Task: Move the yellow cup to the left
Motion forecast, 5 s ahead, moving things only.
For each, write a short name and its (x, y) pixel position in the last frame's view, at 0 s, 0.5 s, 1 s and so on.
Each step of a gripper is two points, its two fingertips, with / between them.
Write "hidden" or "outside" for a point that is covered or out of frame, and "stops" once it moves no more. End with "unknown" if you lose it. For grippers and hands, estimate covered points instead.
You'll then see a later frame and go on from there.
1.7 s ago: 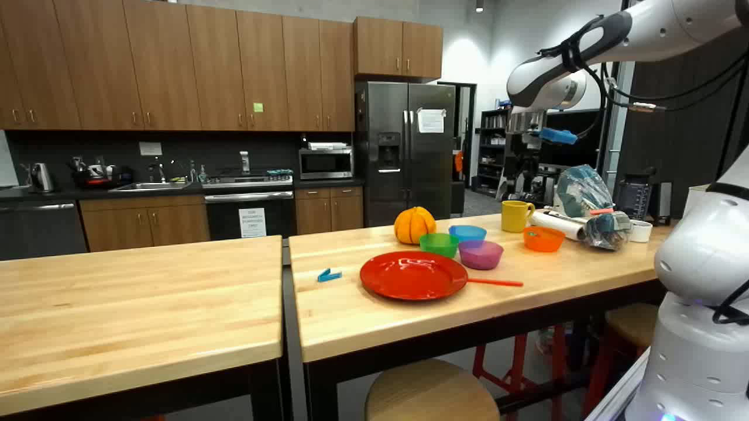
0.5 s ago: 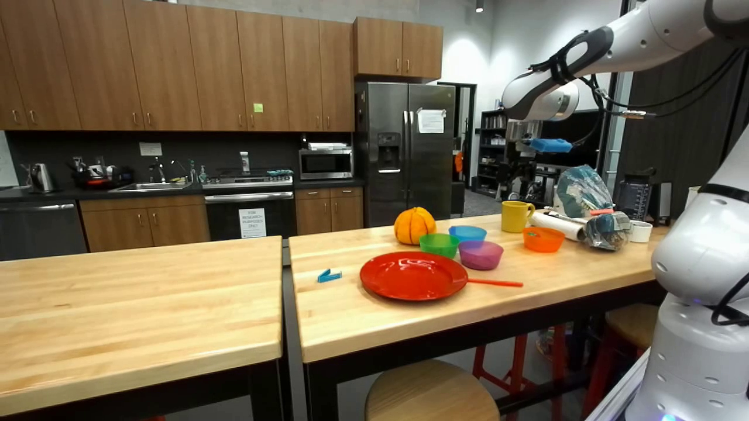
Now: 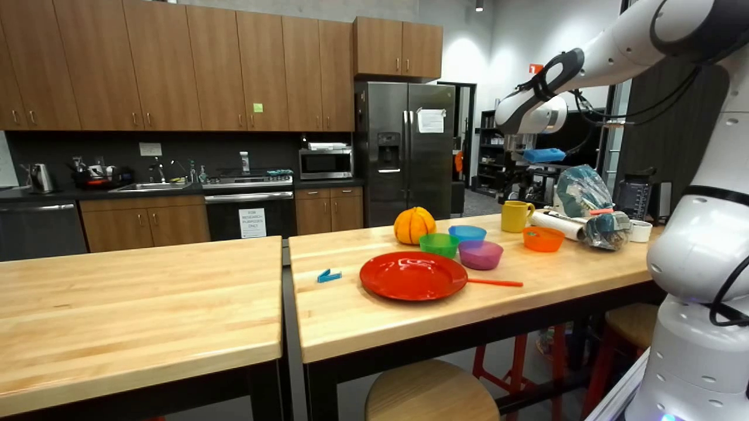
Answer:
yellow cup: (515, 216) (515, 216) (515, 216) (515, 216) (514, 217) (517, 220) (514, 222) (510, 223) (504, 213) (494, 207) (483, 201)
gripper: (521, 201)/(503, 204) (516, 204)/(497, 208) (517, 198)/(498, 201) (514, 211)/(496, 213) (511, 217)/(504, 218) (509, 218)/(507, 218) (506, 220)/(504, 220) (503, 219)/(501, 219) (497, 210)/(495, 209) (491, 198)/(489, 198) (481, 191)/(479, 190)

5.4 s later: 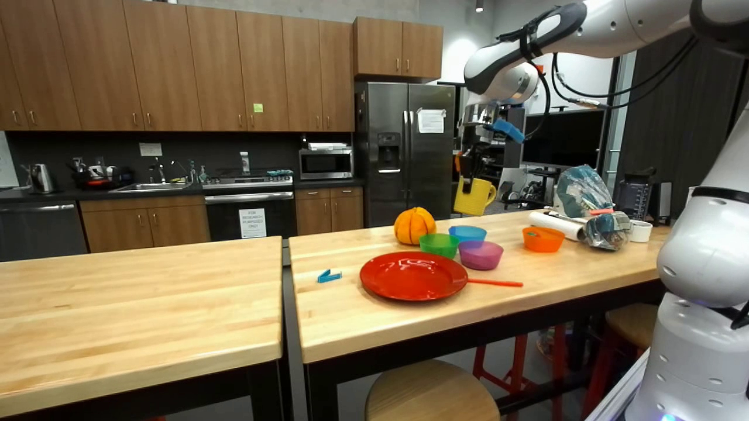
yellow cup: (474, 196) (453, 200) (429, 208) (407, 222) (382, 221) (372, 221) (366, 227) (367, 235) stops
gripper: (469, 193)/(467, 193) (450, 197)/(449, 197) (427, 206)/(426, 206) (404, 221)/(403, 221) (379, 221)/(378, 222) (369, 222)/(368, 224) (364, 229)/(363, 230) (367, 238)/(366, 239) stops

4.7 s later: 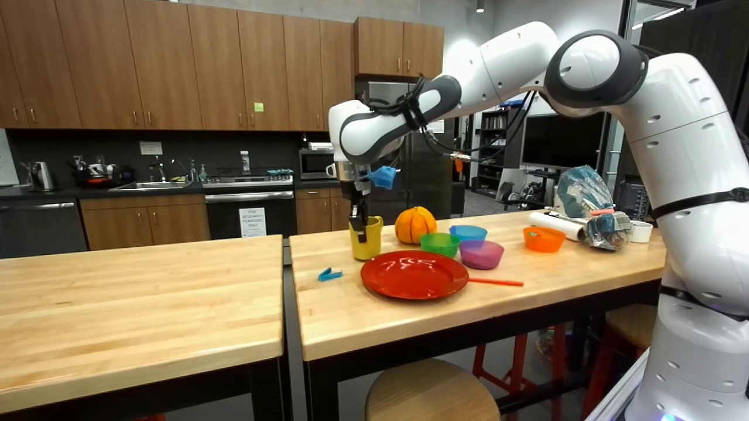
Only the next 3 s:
gripper: (365, 240)/(364, 241) (367, 236)/(366, 240) (370, 215)/(365, 224) (392, 189)/(383, 195) (427, 181)/(415, 183) (463, 182)/(449, 182) (488, 188)/(474, 187)

